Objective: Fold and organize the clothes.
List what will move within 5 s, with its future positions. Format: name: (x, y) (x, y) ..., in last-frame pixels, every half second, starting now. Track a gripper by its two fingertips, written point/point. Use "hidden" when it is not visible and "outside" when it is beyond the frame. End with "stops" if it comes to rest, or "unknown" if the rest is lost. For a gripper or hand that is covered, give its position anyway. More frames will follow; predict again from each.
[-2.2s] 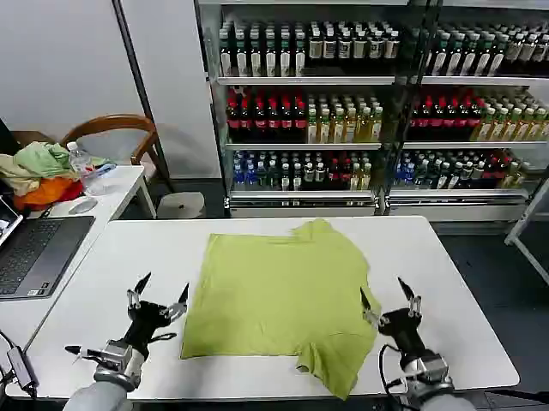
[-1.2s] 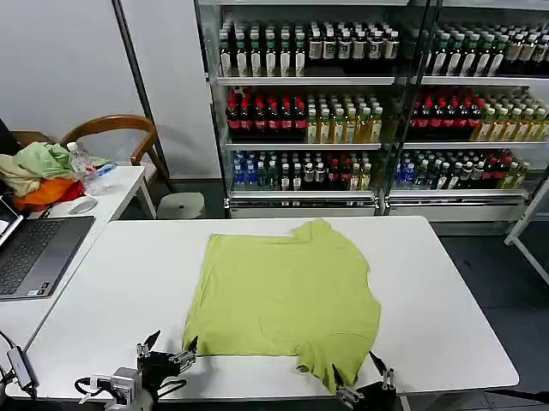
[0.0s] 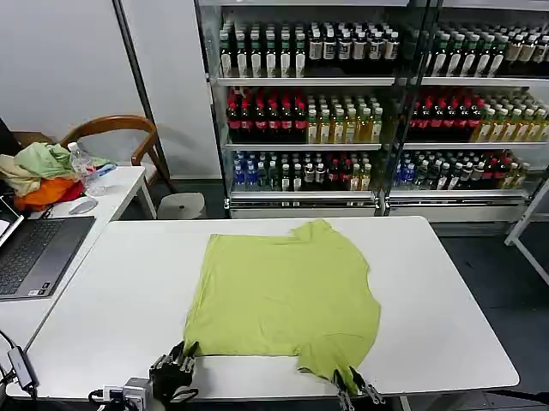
lime green T-shirt: (286, 299) (287, 298) (284, 303) (282, 304) (282, 296) (282, 288) (282, 286) (282, 285) (281, 285) (281, 285) (282, 292)
robot's left gripper: (192, 348)/(193, 348) (196, 346)/(197, 346) (187, 345)/(188, 345) (180, 345)/(182, 345) (187, 320)/(188, 320) (196, 300)/(197, 300) (187, 291)/(214, 293) (181, 290)/(208, 294) (181, 306)/(208, 309) (195, 313)/(196, 314) (200, 320)/(200, 320)
robot's right gripper: (342, 374)/(342, 374) (340, 371)/(340, 371) (342, 367)/(342, 367) (344, 348)/(344, 348) (345, 315)/(345, 315) (343, 295)/(343, 295) (325, 295)/(352, 286) (334, 294)/(361, 286) (344, 314)/(372, 307) (359, 322)/(359, 322) (362, 327)/(362, 327)

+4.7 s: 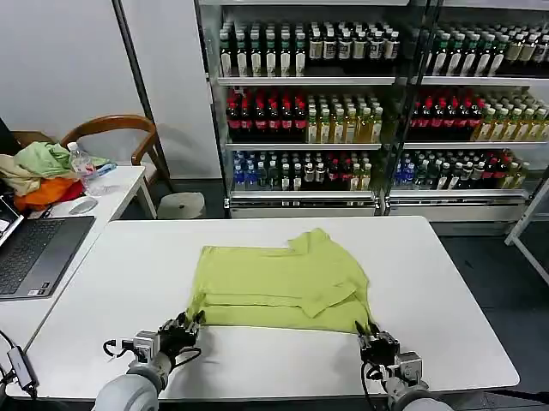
lime green T-shirt: (281, 285) (283, 298) (280, 315) (278, 320) (277, 320) (277, 320) (277, 320) (276, 320) (274, 319) stops
robot's left gripper: (197, 316)/(198, 316) (199, 325)/(200, 325) (179, 347)/(199, 352) (165, 341)/(196, 349) (173, 307)/(203, 313) (185, 280)/(212, 285) (185, 272)/(210, 276) (191, 273)/(193, 273) (194, 277)/(195, 277) (194, 276)/(195, 276) (190, 279)/(191, 280)
robot's right gripper: (360, 324)/(360, 324) (363, 335)/(363, 335) (356, 357)/(366, 354) (355, 341)/(387, 331) (343, 293)/(374, 287) (326, 258)/(353, 254) (309, 252)/(333, 249) (311, 251)/(311, 251) (310, 252)/(310, 252) (315, 250)/(315, 250) (326, 255)/(326, 255)

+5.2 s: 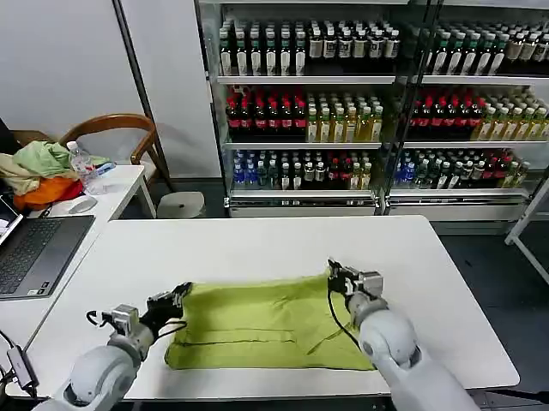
lime green T-shirt: (271, 324) (269, 331) (270, 334) (272, 335) (273, 336) (273, 336) (273, 336) (261, 335) (230, 333) (203, 330) (210, 330)
robot's left gripper: (190, 284)/(191, 284) (187, 301)/(188, 301) (185, 309)/(186, 310) (185, 317)/(186, 317) (168, 313)/(196, 320) (170, 319)/(200, 321) (187, 329)/(188, 329) (191, 336)/(193, 336) (154, 321)/(156, 321) (102, 291)/(104, 291) (183, 303)/(185, 303)
robot's right gripper: (329, 262)/(329, 262) (335, 285)/(335, 285) (337, 294)/(337, 294) (337, 305)/(337, 305) (329, 314)/(359, 308) (333, 307)/(364, 300) (332, 305)/(364, 299) (331, 305)/(363, 298) (337, 300)/(369, 293) (340, 297)/(372, 290) (349, 298)/(382, 293)

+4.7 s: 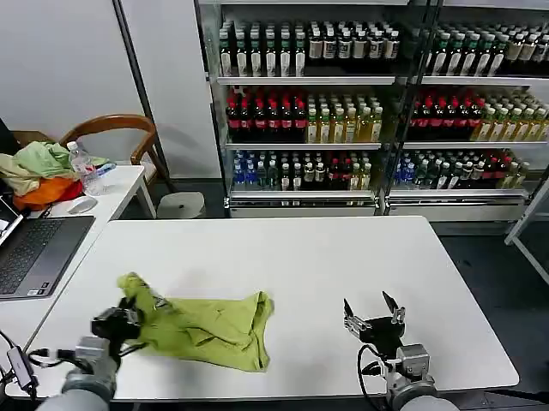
lime green T-shirt: (202, 329) (214, 331) (217, 331) (219, 331) (220, 331) (220, 331) (214, 330) (170, 320) (104, 305) (158, 313) (187, 313)
robot's left gripper: (131, 295)/(133, 295) (207, 307)/(209, 307) (229, 302)/(259, 316) (218, 289)/(250, 300) (162, 303)/(192, 304) (175, 318)/(176, 318) (182, 320)/(184, 320) (135, 298)/(137, 298) (73, 269)/(77, 269) (172, 286)/(176, 287) (224, 285)/(228, 286)

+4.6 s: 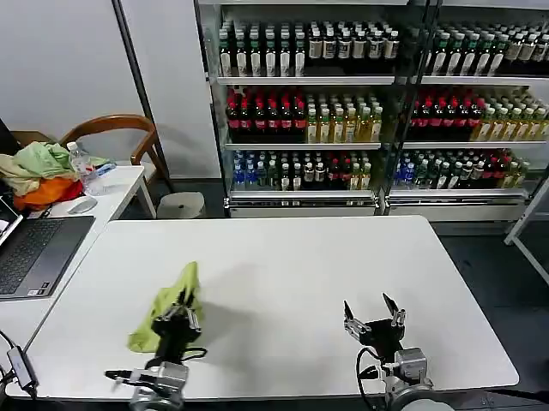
lime green T-shirt: (169, 314) (192, 313) (214, 311) (237, 310) (242, 308) (248, 305) (254, 303) (276, 297) (288, 295) (293, 295) (294, 295)
robot's left gripper: (186, 288)/(189, 289) (231, 283)/(234, 284) (256, 271)/(288, 278) (198, 257)/(231, 260) (136, 258)/(171, 259) (119, 260)/(155, 260) (116, 262)/(152, 262) (118, 264)/(153, 264) (119, 267)/(155, 267) (127, 259)/(162, 261) (135, 247)/(170, 251)
robot's right gripper: (344, 299)/(376, 292) (347, 295)/(380, 288) (349, 289)/(382, 282) (324, 289)/(354, 283) (266, 305)/(292, 299) (268, 309)/(268, 309) (285, 298)/(285, 298) (310, 288)/(310, 288) (308, 291)/(331, 282) (335, 279)/(359, 269) (359, 245)/(387, 237)

